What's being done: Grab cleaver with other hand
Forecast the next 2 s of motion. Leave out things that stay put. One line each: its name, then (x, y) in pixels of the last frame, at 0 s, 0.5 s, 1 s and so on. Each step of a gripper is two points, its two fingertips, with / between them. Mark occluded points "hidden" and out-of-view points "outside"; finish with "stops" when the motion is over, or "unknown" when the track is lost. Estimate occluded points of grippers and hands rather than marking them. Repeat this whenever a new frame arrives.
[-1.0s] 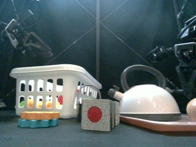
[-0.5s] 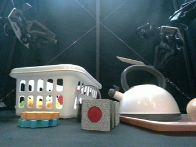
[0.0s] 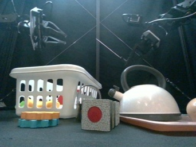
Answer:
toy cleaver with black handle: (112, 51) (104, 54) (96, 58) (93, 59) (92, 60)
left gripper: (66, 36)/(66, 43) (74, 40)/(72, 48) (81, 44)/(79, 52) (85, 49)/(83, 56) (85, 52)/(83, 55)
right gripper: (125, 64)/(127, 66) (118, 66)/(120, 69) (111, 68)/(113, 71) (109, 69)/(110, 73) (108, 70)/(110, 73)

